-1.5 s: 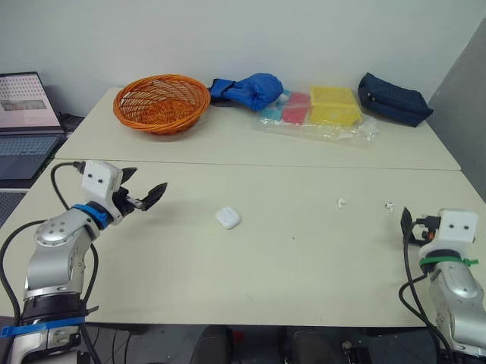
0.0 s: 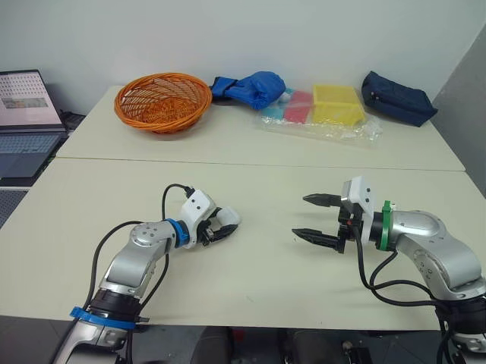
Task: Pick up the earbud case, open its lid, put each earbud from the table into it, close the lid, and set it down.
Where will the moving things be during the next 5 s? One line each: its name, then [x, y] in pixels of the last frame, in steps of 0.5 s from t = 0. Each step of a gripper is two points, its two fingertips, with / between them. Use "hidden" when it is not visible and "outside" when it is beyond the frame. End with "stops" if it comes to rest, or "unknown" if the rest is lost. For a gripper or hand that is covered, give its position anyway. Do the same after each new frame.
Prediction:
white earbud case: [229, 218] [240, 199] [252, 181] [262, 166] [265, 166] [275, 163] [270, 177] [265, 184] stops
left gripper: [238, 225]/[220, 209] [246, 209]/[236, 188] [254, 193]/[252, 167] [261, 181]/[265, 151] [267, 185]/[267, 151] [257, 190]/[258, 150] [252, 189]/[258, 160] [256, 191]/[263, 169] [258, 192]/[264, 172] [260, 193]/[265, 175] [262, 193]/[262, 178]
right gripper: [292, 231]/[302, 198] [276, 211]/[288, 186] [261, 191]/[274, 174] [249, 175]/[263, 165] [253, 175]/[267, 166] [264, 173]/[276, 164] [264, 186]/[274, 174] [260, 193]/[271, 179] [258, 195]/[270, 181] [257, 196]/[269, 180] [257, 199]/[270, 178]

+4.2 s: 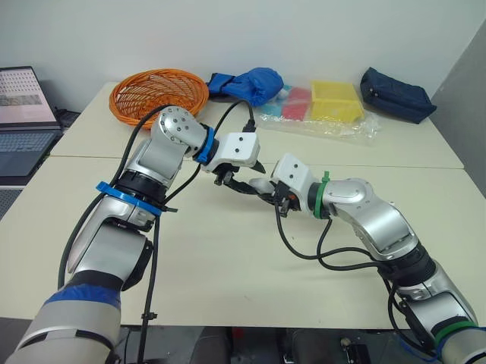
white earbud case: [261, 186] [262, 186] [263, 187] [263, 186] [263, 188] [262, 177] [251, 156] [239, 156] [239, 150] [240, 154] [246, 167]
white earbud: hidden hidden hidden hidden hidden [342, 201] [342, 200] [341, 199] hidden hidden [413, 260]
left gripper: [259, 193]/[266, 173] [261, 193]/[264, 176] [262, 193]/[262, 178] [261, 194]/[261, 178] [262, 196]/[259, 181] [262, 186]/[256, 174] [256, 165]/[245, 158] [247, 164]/[234, 159] [247, 159]/[233, 154] [248, 163]/[234, 158] [254, 175]/[239, 170]
right gripper: [257, 195]/[269, 181] [257, 197]/[270, 179] [258, 198]/[272, 174] [262, 192]/[277, 161] [267, 184]/[285, 154] [282, 174]/[300, 145] [309, 182]/[331, 162] [333, 200]/[362, 190] [332, 199]/[351, 195] [357, 226]/[363, 221] [409, 265]/[408, 256]

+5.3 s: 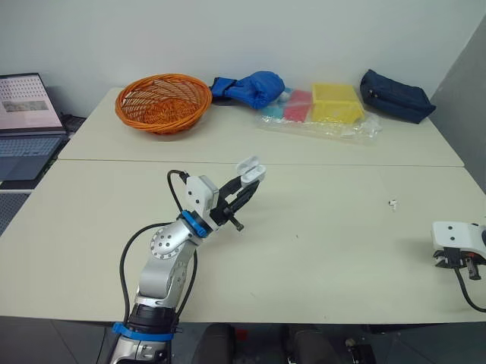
white earbud case: [251, 171] [251, 171] [252, 171] [250, 172] [250, 169] [252, 160] [254, 153] stops
white earbud: [439, 259] hidden [446, 263] [447, 262] [391, 233] [288, 172] [256, 146] [253, 150] [250, 153] stops
left gripper: [259, 180]/[245, 175] [259, 180]/[245, 175] [260, 180]/[245, 175] [258, 181]/[243, 176] [258, 178]/[243, 173] [260, 170]/[245, 164] [262, 163]/[248, 157] stops
right gripper: [435, 265]/[433, 256] [437, 267]/[436, 250] [442, 268]/[441, 253] [445, 267]/[444, 256] [389, 239]/[391, 230] [283, 177]/[291, 170] [249, 149]/[261, 144] [245, 153]/[257, 148] [243, 156]/[255, 151] [245, 154]/[257, 147] [248, 149]/[262, 141]

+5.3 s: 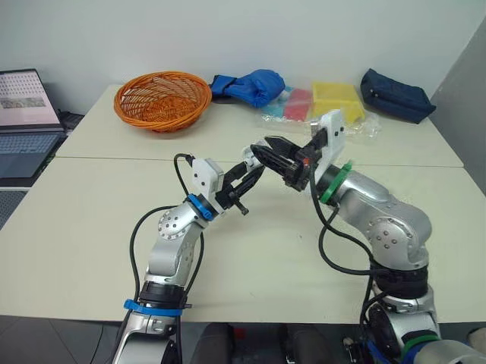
white earbud case: [256, 155] [257, 155] [257, 155] [257, 155] [254, 155] [257, 162] [254, 164] stops
white earbud: [251, 157] [253, 157] [252, 159] [252, 159] [250, 159] [253, 165] [251, 168] [249, 167] [249, 165] [250, 166] [250, 169]
right gripper: [251, 146]/[264, 137] [245, 163]/[249, 161] [241, 168]/[246, 165] [247, 165]/[250, 162] [279, 166]/[285, 160] [374, 203]/[395, 187] [383, 203]/[409, 194] [381, 204]/[398, 200] [380, 219]/[388, 214] [394, 238]/[398, 228] [411, 257]/[412, 242]

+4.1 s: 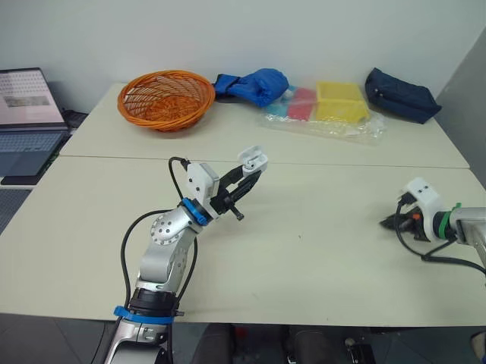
white earbud case: [254, 161] [254, 163] [254, 165] [255, 167] [255, 167] [258, 162] [263, 158] [263, 161] [262, 160] [268, 165] [267, 169]
white earbud: [249, 165] [250, 167] [250, 169] [251, 171] [252, 171] [255, 166] [259, 162] [259, 165] [259, 163] [265, 169] [264, 173]
white earbud: hidden hidden hidden [414, 256] [375, 230] [311, 121] [273, 141] [271, 151] [270, 157] [276, 163] hidden
left gripper: [261, 171]/[246, 165] [262, 173]/[247, 167] [262, 175]/[247, 170] [263, 177]/[248, 171] [264, 177]/[249, 171] [266, 173]/[251, 167] [270, 168]/[255, 162] [271, 171]/[256, 165] [270, 170]/[255, 164] [275, 176]/[260, 169] [274, 179]/[260, 172]
right gripper: [380, 223]/[387, 218] [397, 242]/[401, 231] [415, 261]/[415, 244] [411, 262]/[410, 244] [374, 235]/[376, 223] [305, 126]/[317, 118] [267, 143]/[275, 137] [266, 153]/[273, 146] [271, 129]/[283, 123] [272, 139]/[281, 136] [264, 158]/[270, 155]

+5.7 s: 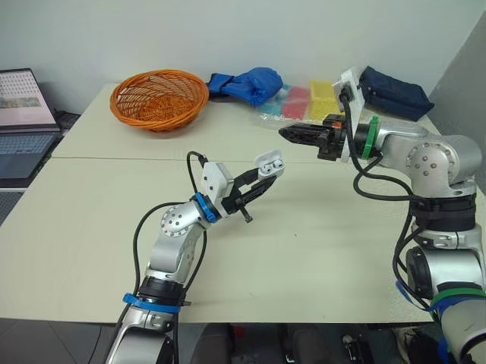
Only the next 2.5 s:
white earbud case: [270, 165] [273, 169] [276, 175] [274, 183] [267, 198] [260, 209]
left gripper: [276, 176]/[261, 168] [279, 179]/[264, 170] [281, 182]/[267, 174] [278, 189]/[266, 181] [272, 203]/[263, 197] [267, 212]/[261, 207]
right gripper: [279, 132]/[284, 129] [277, 145]/[282, 142] [269, 156]/[274, 152] [280, 173]/[289, 157] [297, 208]/[310, 174] [297, 233]/[307, 199]

